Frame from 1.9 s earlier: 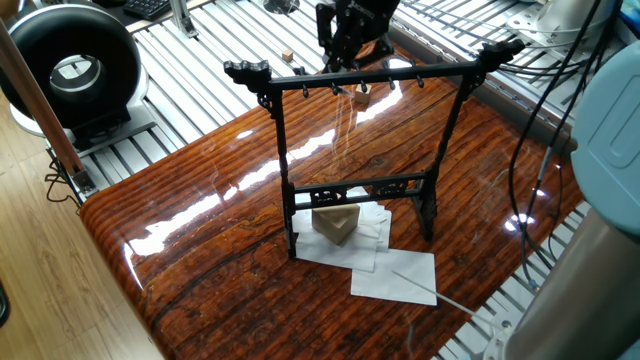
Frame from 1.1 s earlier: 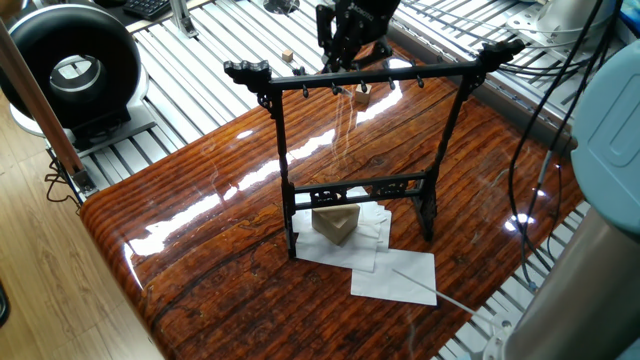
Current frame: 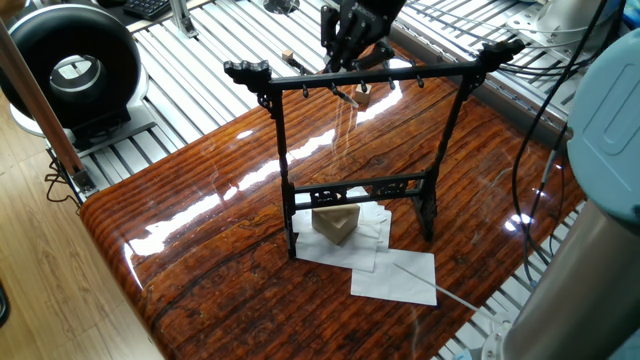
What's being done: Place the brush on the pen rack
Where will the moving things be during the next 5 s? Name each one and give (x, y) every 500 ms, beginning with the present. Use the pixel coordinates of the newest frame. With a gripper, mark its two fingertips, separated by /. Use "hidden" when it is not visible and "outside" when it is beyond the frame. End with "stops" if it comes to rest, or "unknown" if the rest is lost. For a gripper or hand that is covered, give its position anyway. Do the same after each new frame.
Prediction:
black calligraphy brush: (323, 83) (325, 77) (327, 71) (334, 77) (342, 84) (357, 95) (368, 101) (372, 97) (383, 87) (382, 80) (378, 75)
gripper: (328, 85)/(328, 84) (329, 78)/(329, 78) (330, 72)/(329, 72) (337, 75)/(336, 74) (347, 86)/(346, 86) (357, 93)/(356, 93) (362, 98)/(362, 98) (367, 95)/(366, 95) (382, 88)/(381, 88) (384, 77)/(383, 77) (379, 68)/(378, 67)

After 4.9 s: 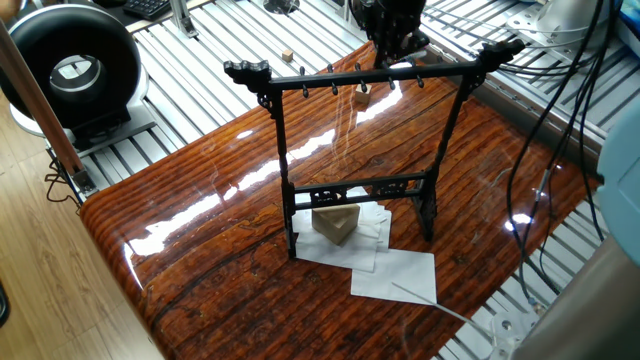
black calligraphy brush: (381, 75) (367, 74) (358, 75) (353, 80) (347, 84) (345, 86) (346, 83) (348, 79) (350, 77) (348, 77) (343, 77)
gripper: (380, 69)/(380, 69) (369, 64)/(369, 64) (360, 65)/(359, 65) (355, 71)/(354, 71) (349, 82)/(349, 82) (348, 87)/(348, 87) (352, 83)/(352, 83) (352, 80)/(351, 80) (352, 77)/(352, 77) (353, 75)/(352, 74) (347, 75)/(347, 75)

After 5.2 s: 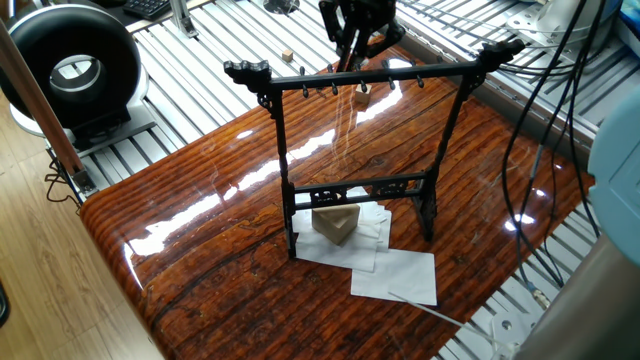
black calligraphy brush: (341, 77) (331, 73) (338, 73) (346, 73) (352, 70) (356, 65) (358, 62) (357, 62) (356, 62) (351, 61) (344, 60)
gripper: (345, 75)/(345, 75) (336, 70)/(335, 70) (338, 71)/(337, 71) (348, 75)/(348, 75) (355, 72)/(355, 72) (361, 68)/(360, 68) (362, 64)/(361, 64) (361, 63)/(360, 63) (360, 63)/(359, 63) (357, 64)/(356, 63) (347, 62)/(347, 62)

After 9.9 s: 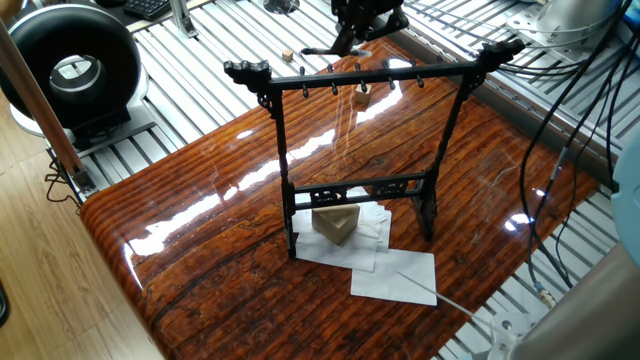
black calligraphy brush: (334, 52) (334, 54) (333, 57) (332, 59) (332, 61) stops
gripper: (341, 54)/(340, 54) (338, 53)/(338, 53) (337, 58)/(337, 58) (336, 61)/(336, 61) (336, 63)/(336, 62) stops

